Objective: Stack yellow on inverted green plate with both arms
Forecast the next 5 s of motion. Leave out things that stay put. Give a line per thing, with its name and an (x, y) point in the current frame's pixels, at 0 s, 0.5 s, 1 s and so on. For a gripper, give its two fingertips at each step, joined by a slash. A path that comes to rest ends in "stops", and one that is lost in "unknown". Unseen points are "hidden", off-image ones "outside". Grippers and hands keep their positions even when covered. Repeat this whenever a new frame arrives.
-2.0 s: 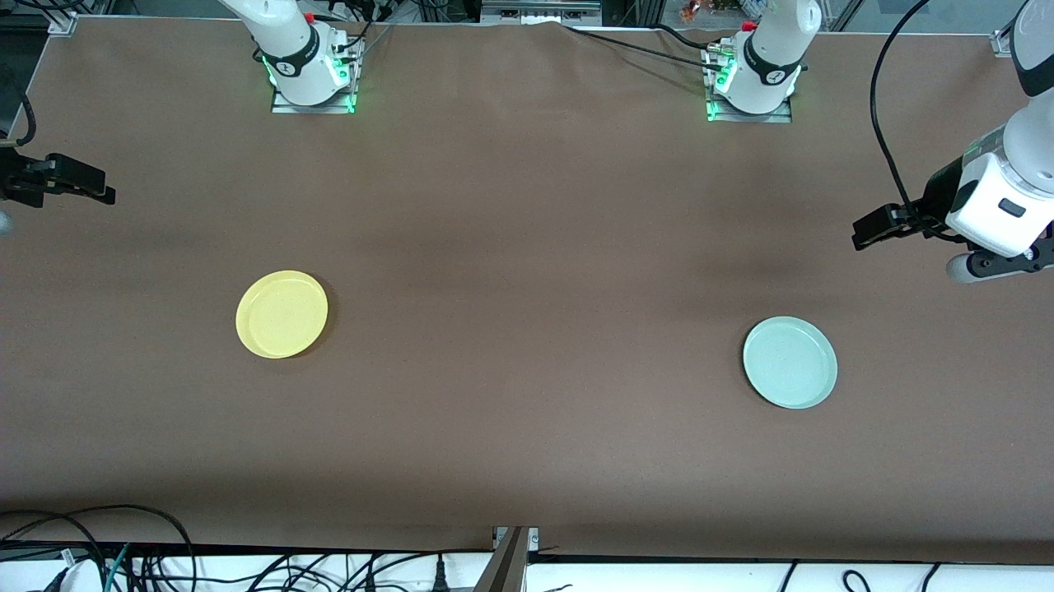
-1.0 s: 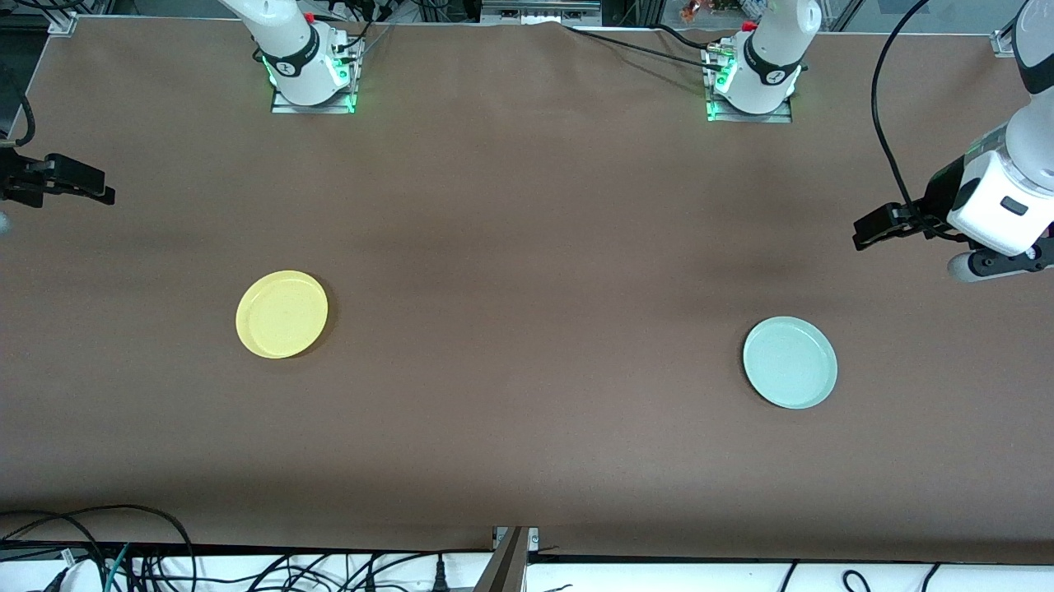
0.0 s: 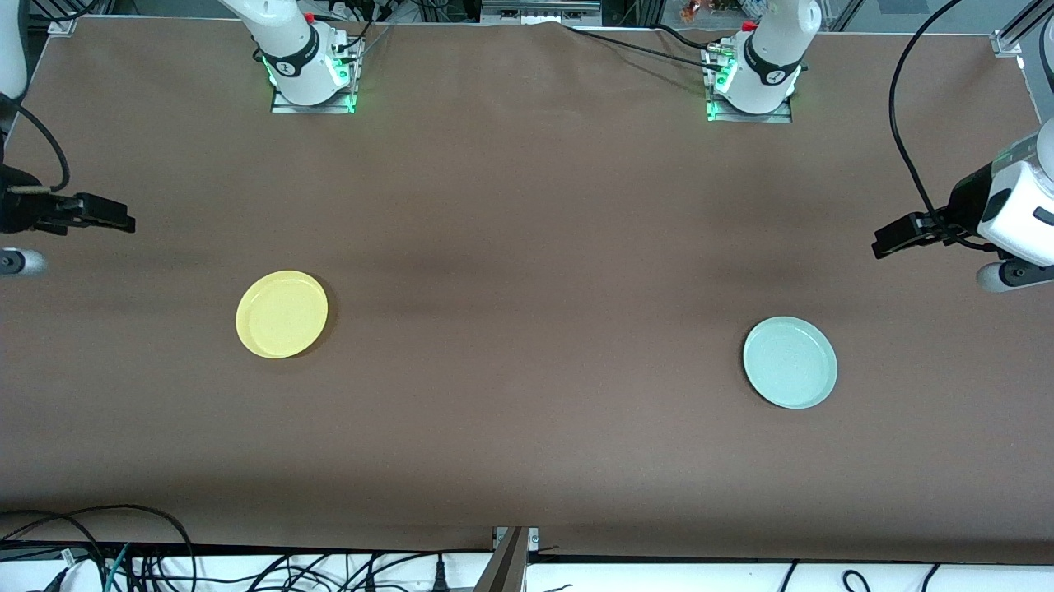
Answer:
robot's left gripper: (876, 251)/(938, 238) (863, 230)/(927, 223) (882, 227)/(946, 219) (884, 231)/(949, 223) (905, 236)/(969, 225) (911, 235)/(975, 227) (913, 247)/(977, 239) (910, 249)/(973, 241) (908, 252)/(970, 244) (877, 291)/(934, 284) (829, 323)/(877, 321)
robot's right gripper: (67, 228)/(129, 226) (138, 289)/(188, 289) (171, 312)/(215, 314) (194, 318)/(235, 321) (213, 312)/(252, 316) (223, 304)/(260, 308) (222, 300)/(260, 303) (224, 299)/(258, 301) (237, 301)/(253, 301) (243, 302)/(249, 302) (243, 306)/(244, 306)

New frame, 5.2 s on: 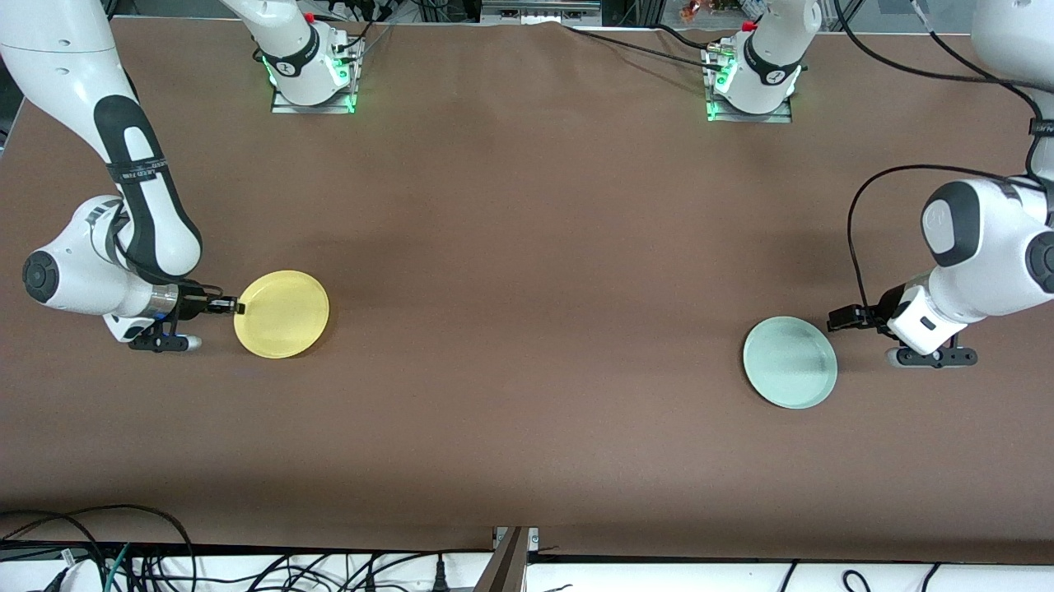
yellow plate: (282, 314) (279, 320) (277, 326) (276, 328) (274, 329) (271, 327) (280, 327) (295, 329) stops
pale green plate: (789, 362) (789, 362) (789, 362) (789, 362) (789, 362) (789, 362) (789, 362) (789, 361) (789, 360) (764, 363) (684, 362)
robot's left gripper: (829, 328)/(874, 328) (806, 341)/(846, 341) (817, 359)/(852, 359) (831, 359)/(856, 362) (826, 354)/(850, 355) (826, 351)/(845, 351) (817, 350)/(837, 350) (825, 351)/(827, 351) (832, 358)/(833, 358) (823, 368)/(825, 368) (732, 365)/(733, 366)
robot's right gripper: (240, 310)/(241, 310) (232, 319)/(233, 319) (230, 323)/(231, 323) (233, 322)/(234, 322) (232, 324)/(233, 324) (221, 324)/(222, 324) (231, 324)/(232, 324) (253, 324)/(254, 324) stops

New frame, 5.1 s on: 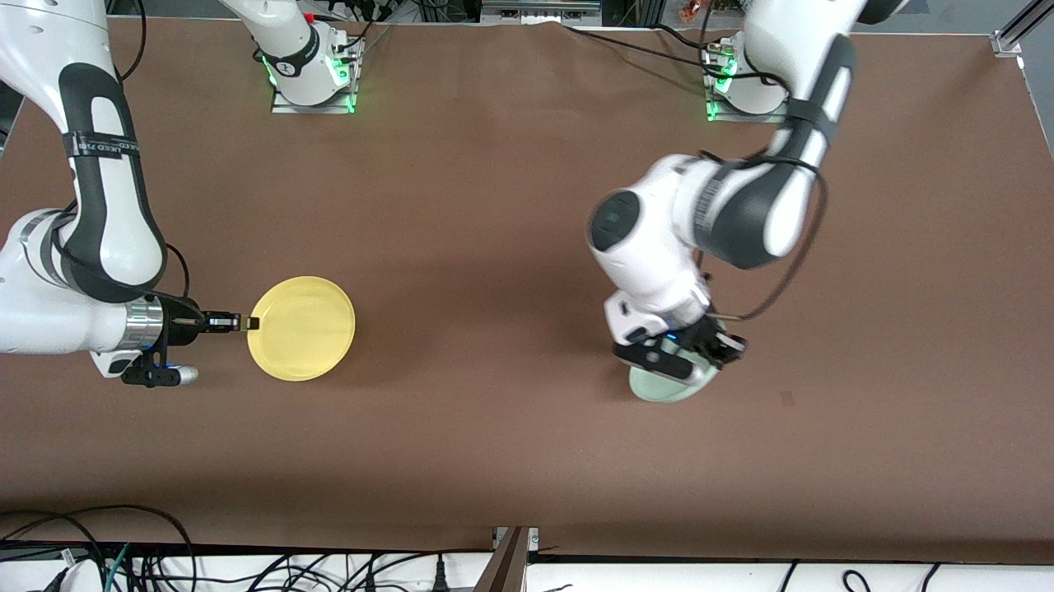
yellow plate: (300, 329) (300, 329) (302, 328) (304, 327) (313, 326) (321, 324) (348, 329) (413, 333) (488, 326) (534, 313) (545, 308)
pale green plate: (675, 362) (631, 352) (607, 335) (586, 320) (570, 313) (555, 305) stops
robot's left gripper: (719, 362)/(721, 363) (660, 348)/(661, 348) (615, 320)/(616, 320) (592, 296)/(592, 296) (562, 277)/(572, 271) (493, 255)/(525, 247) (499, 304)/(541, 292) (567, 372)/(611, 347) (683, 358)/(730, 331) (805, 303)/(864, 294) (875, 253)/(941, 258)
robot's right gripper: (254, 324)/(255, 324) (254, 324)/(255, 324) (255, 324)/(256, 324) (256, 323)/(257, 323) (257, 322)/(257, 322) (269, 320)/(270, 320) (298, 327)/(299, 327) (355, 332)/(356, 333) (447, 319)/(448, 319) (492, 300)/(493, 300) (510, 294)/(511, 294)

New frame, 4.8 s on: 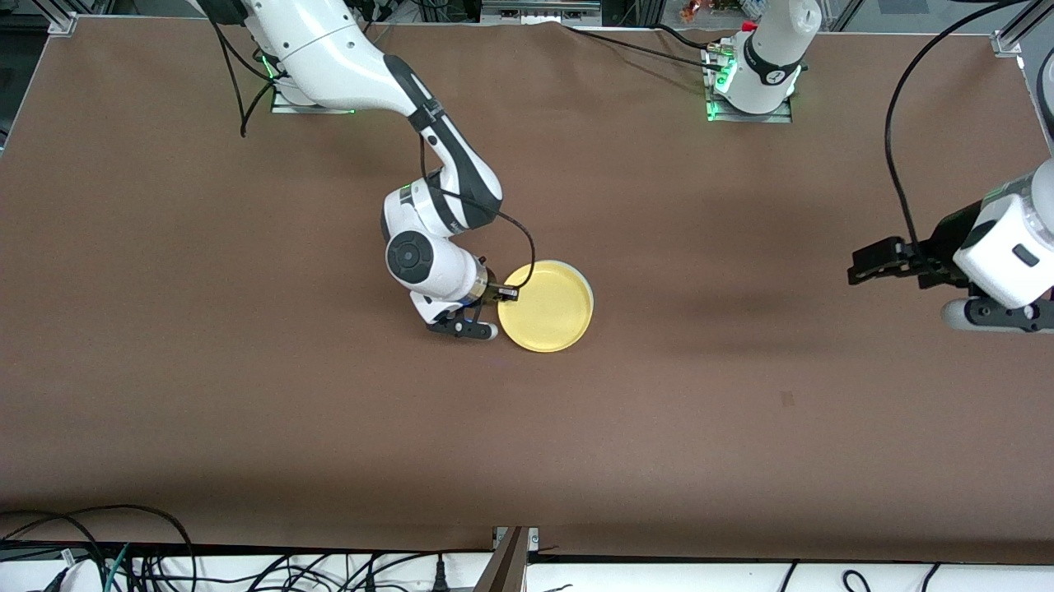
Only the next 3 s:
robot's left gripper: (852, 275)/(917, 279) (896, 240)/(965, 245) (887, 223)/(954, 229) (898, 227)/(965, 231) (919, 229)/(991, 232) (925, 238)/(998, 242) (925, 241)/(998, 244)
robot's right gripper: (502, 298)/(503, 298) (511, 294)/(512, 294) (503, 301)/(504, 301) (457, 315)/(486, 319) (295, 323)/(342, 326) (178, 296)/(233, 295) (97, 244)/(162, 237)

